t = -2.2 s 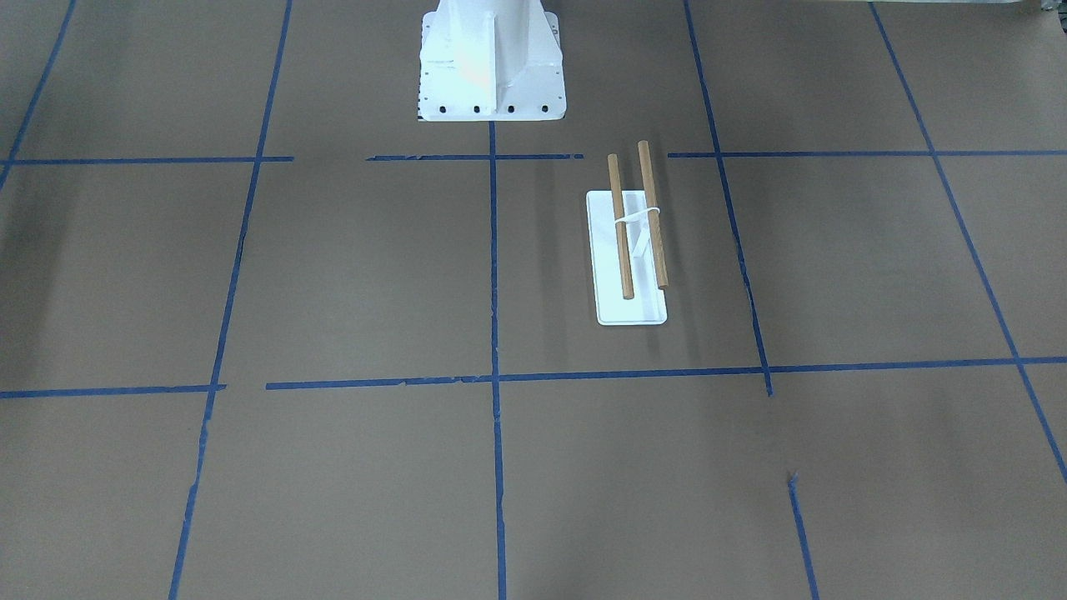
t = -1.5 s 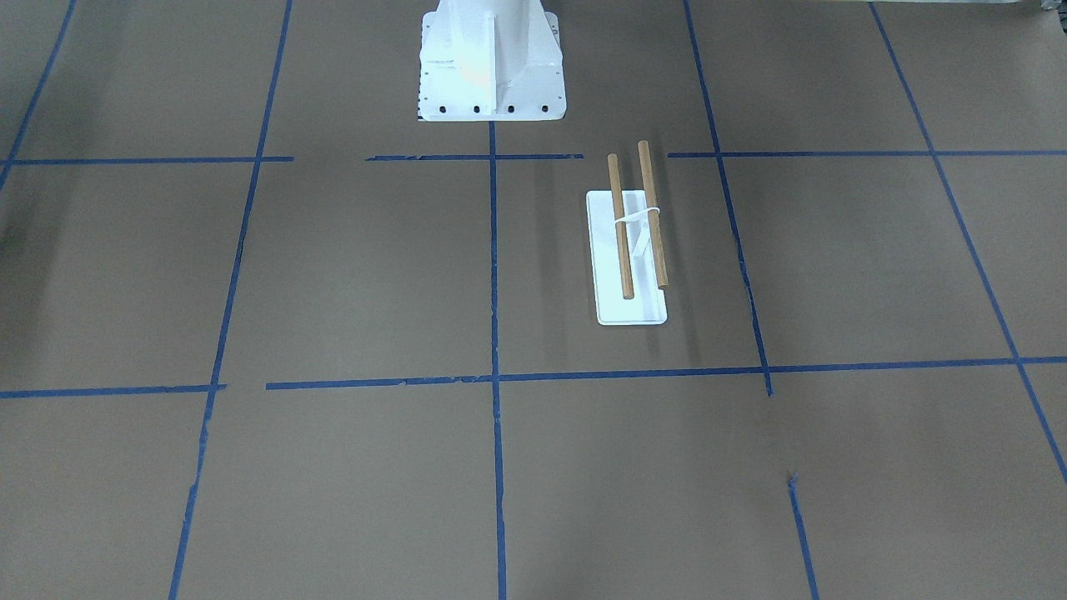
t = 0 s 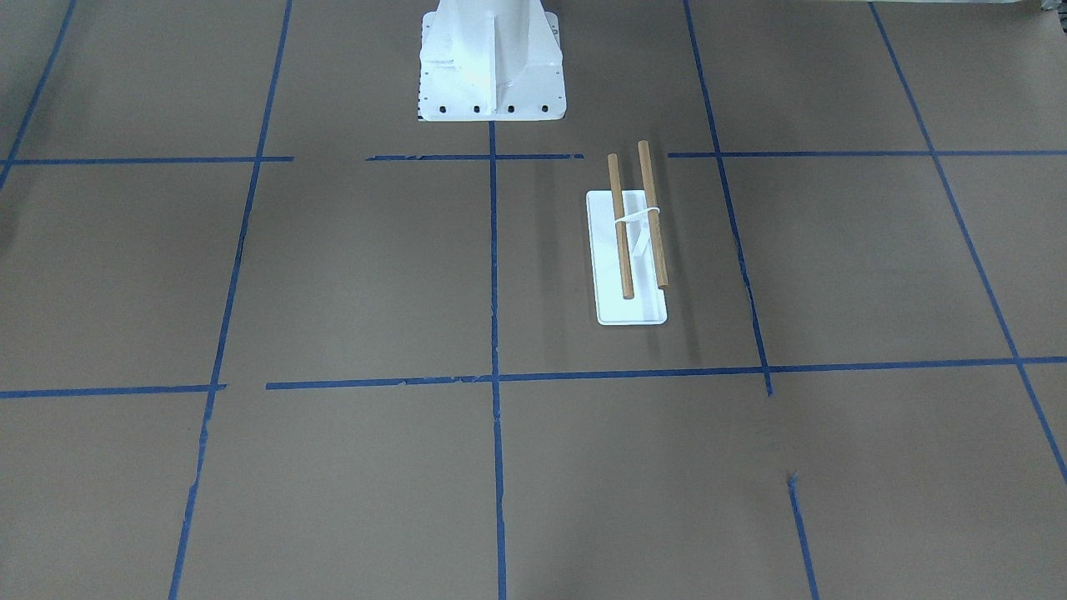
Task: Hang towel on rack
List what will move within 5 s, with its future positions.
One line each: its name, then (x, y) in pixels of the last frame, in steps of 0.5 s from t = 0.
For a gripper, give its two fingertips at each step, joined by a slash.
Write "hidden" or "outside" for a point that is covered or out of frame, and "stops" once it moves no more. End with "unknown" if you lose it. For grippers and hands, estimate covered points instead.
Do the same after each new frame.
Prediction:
purple towel: hidden hidden hidden hidden hidden (358, 262) (404, 226) (464, 179) (523, 133) stops
robot's left gripper: outside outside outside outside outside (1060, 288)/(997, 272) (863, 285)/(822, 260) (680, 244)/(652, 218) (571, 202)/(545, 179) (549, 194)/(520, 173) (541, 186)/(512, 165)
robot's right gripper: outside outside outside outside (10, 329)/outside (294, 280)/(283, 285) (454, 177)/(446, 183) (500, 141)/(493, 146) (508, 135)/(500, 140) stops

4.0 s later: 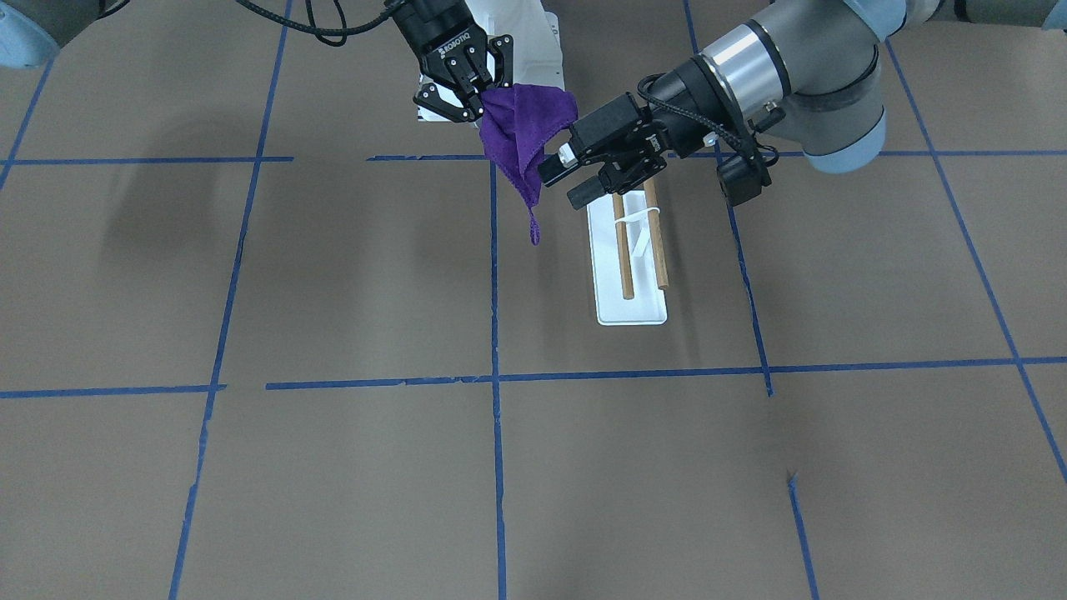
purple towel: (523, 133) (523, 133) (522, 132) (521, 129) (522, 132) (531, 171) (540, 210) (547, 240) (532, 194) (541, 210) (582, 185)
robot's left gripper: (572, 202)/(545, 179) (549, 194)/(520, 173) (541, 187)/(512, 165) (527, 183)/(508, 170) (525, 184)/(509, 173) (514, 175)/(513, 175) (513, 170)/(513, 169) (513, 165)/(512, 164) (513, 150)/(513, 150) (519, 137)/(518, 137) (585, 131)/(584, 131)
robot's right gripper: (508, 135)/(500, 140) (508, 133)/(501, 139) (508, 134)/(500, 139) (507, 131)/(499, 137) (506, 130)/(499, 135) (506, 130)/(498, 136) (510, 121)/(488, 138) (509, 94)/(451, 135) (420, 128)/(351, 165) (221, 215)/(130, 247) (13, 263)/outside

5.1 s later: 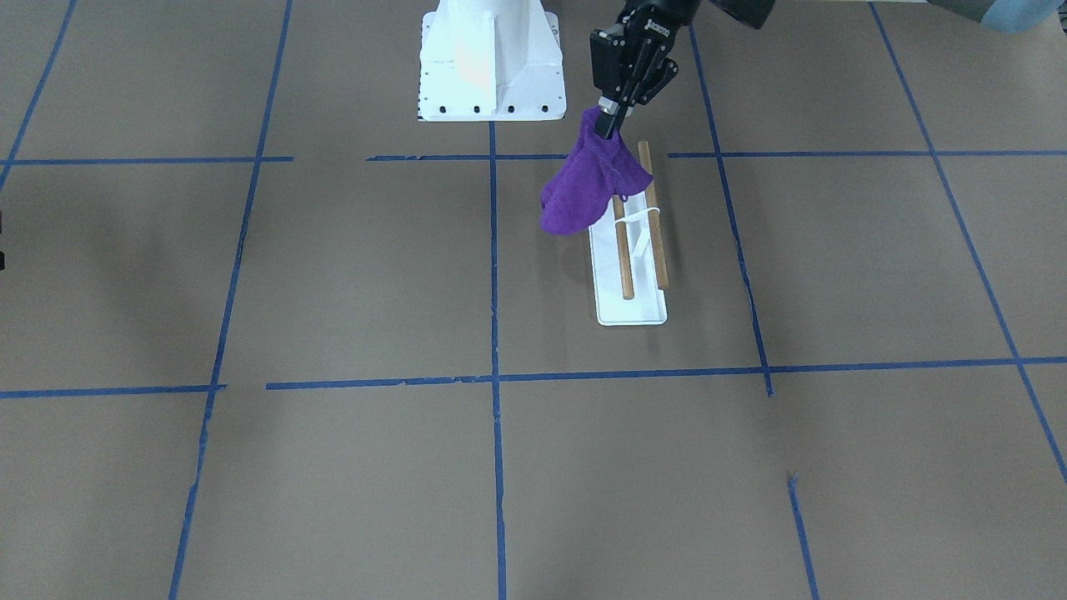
purple towel: (590, 180) (637, 210) (658, 221) (640, 228) stops
robot's left gripper: (606, 137)/(604, 136) (701, 178)/(700, 178) (765, 220)/(764, 220) (777, 238)/(755, 248) (804, 235)/(745, 252) (905, 266)/(831, 277) (1043, 292)/(958, 292) outside outside outside outside

